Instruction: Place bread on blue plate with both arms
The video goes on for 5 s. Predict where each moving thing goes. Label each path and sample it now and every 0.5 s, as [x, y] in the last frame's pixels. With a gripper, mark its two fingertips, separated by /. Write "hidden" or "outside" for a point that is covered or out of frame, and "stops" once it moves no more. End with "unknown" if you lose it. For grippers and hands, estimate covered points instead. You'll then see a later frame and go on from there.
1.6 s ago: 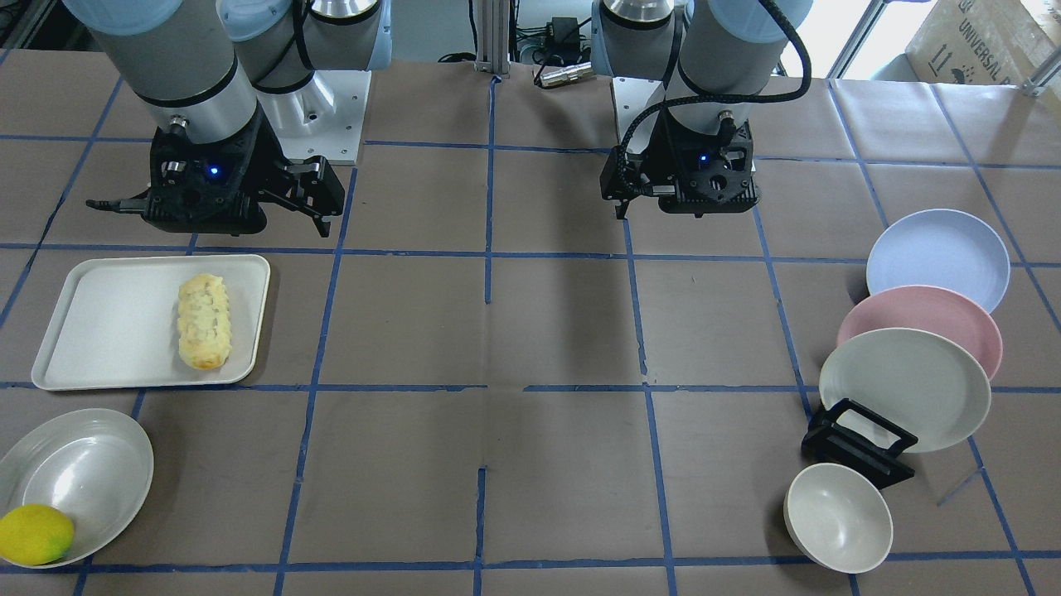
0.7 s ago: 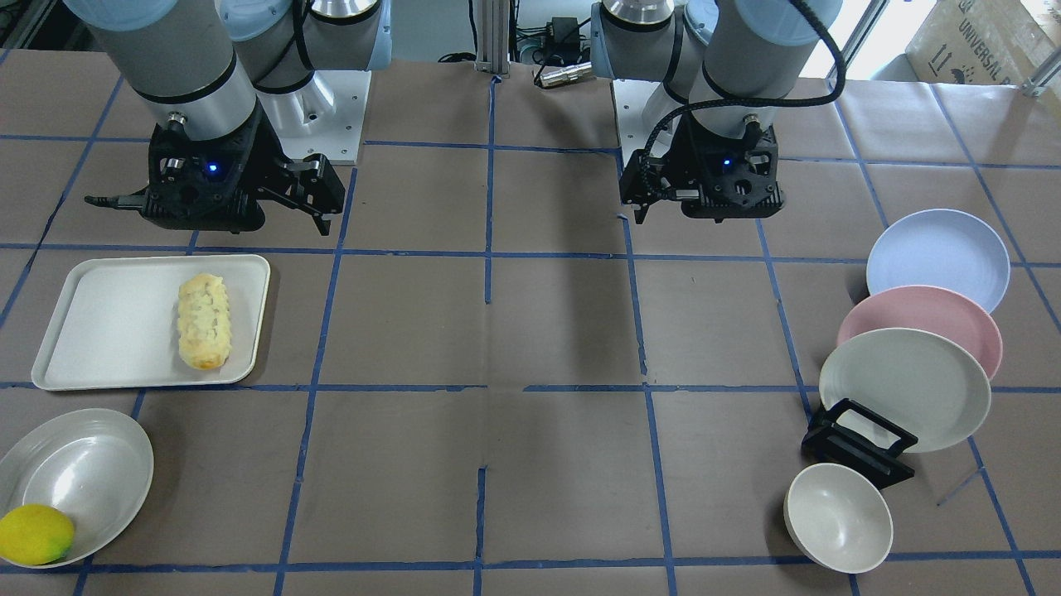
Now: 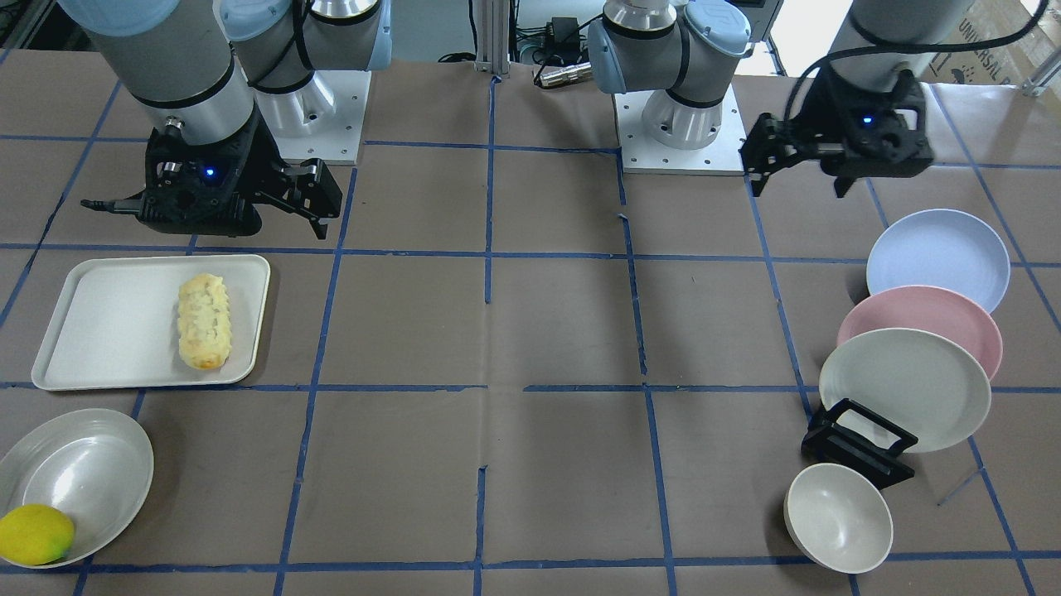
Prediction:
blue plate: [938, 262] [938, 262] [938, 262] [938, 262] [938, 262] [938, 262] [938, 261] [935, 261] [933, 260] [952, 226] [971, 191]
robot's left gripper: [833, 192]/[757, 192] [977, 181]/[903, 172] [1041, 201]/[979, 186] [1058, 238]/[1002, 223] [1037, 258]/[989, 246] [1016, 267]/[973, 259] [1002, 274]/[971, 269] [996, 274]/[983, 272] [994, 271]/[991, 271] [1011, 259]/[1009, 259] [1055, 210]/[1053, 210]

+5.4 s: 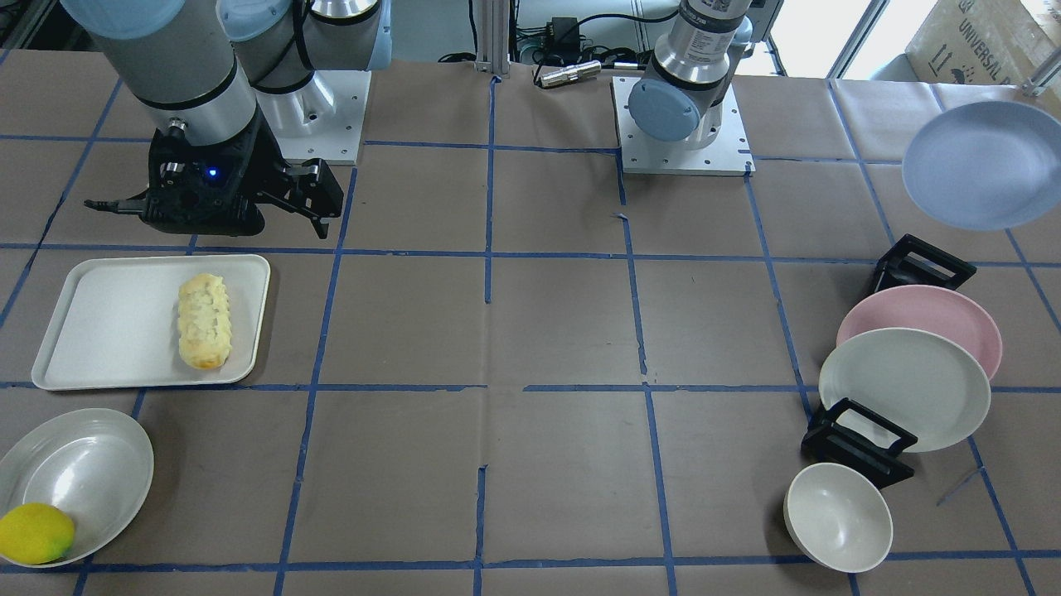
blue plate: [985, 166] [895, 202] [797, 247] [642, 350] [540, 372] [505, 377] [498, 377] stops
robot's left gripper: outside [1004, 155]/[1001, 155] [882, 239]/[880, 239] [720, 340]/[718, 340] [600, 367]/[598, 367] [559, 373]/[557, 373] [583, 362]/[543, 360] [694, 302]/[620, 302] [748, 246]/[673, 245] stops
robot's right gripper: [325, 234]/[245, 232] [325, 234]/[245, 232] [326, 234]/[245, 233] [325, 235]/[245, 233] [325, 234]/[245, 233] [325, 234]/[245, 233] [324, 234]/[243, 233] [319, 235]/[239, 233] [256, 258]/[181, 254] [237, 280]/[169, 278] [226, 293]/[161, 294]

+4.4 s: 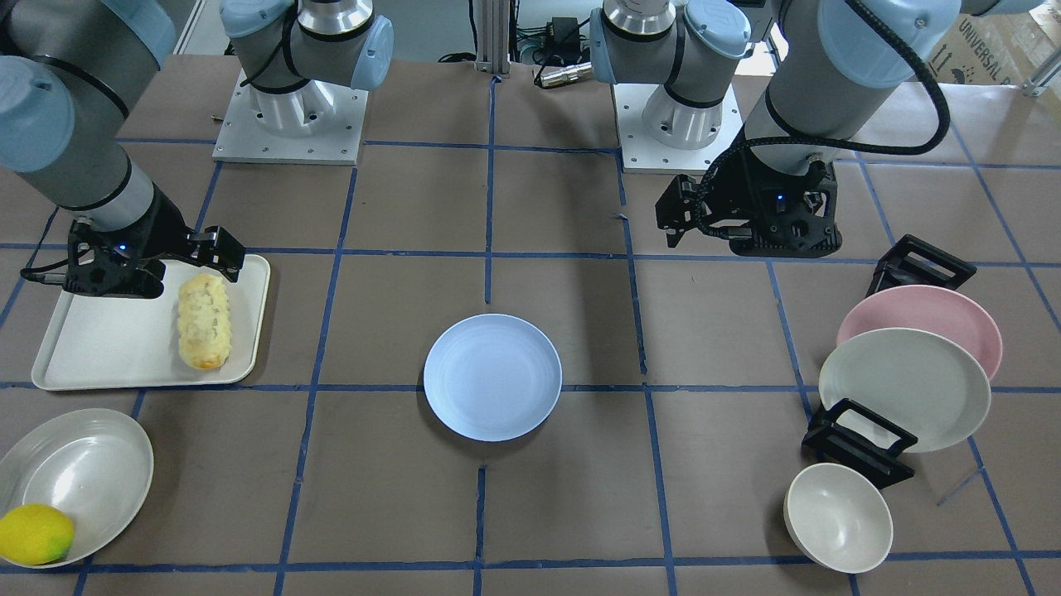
yellow bread loaf: [204, 321] [198, 323] [193, 325] [189, 326] [225, 330] [279, 337] [420, 361] [466, 370] [495, 377] [487, 373] [477, 368]
robot's right gripper: [237, 276]/[169, 274] [225, 291]/[159, 291] [237, 304]/[177, 307] [201, 307]/[178, 309] [197, 300]/[187, 301] [285, 309]/[276, 310] [418, 331]/[410, 332] [494, 351]/[487, 352] [502, 353]/[483, 354] [499, 341]/[440, 341] [406, 341]/[331, 339]

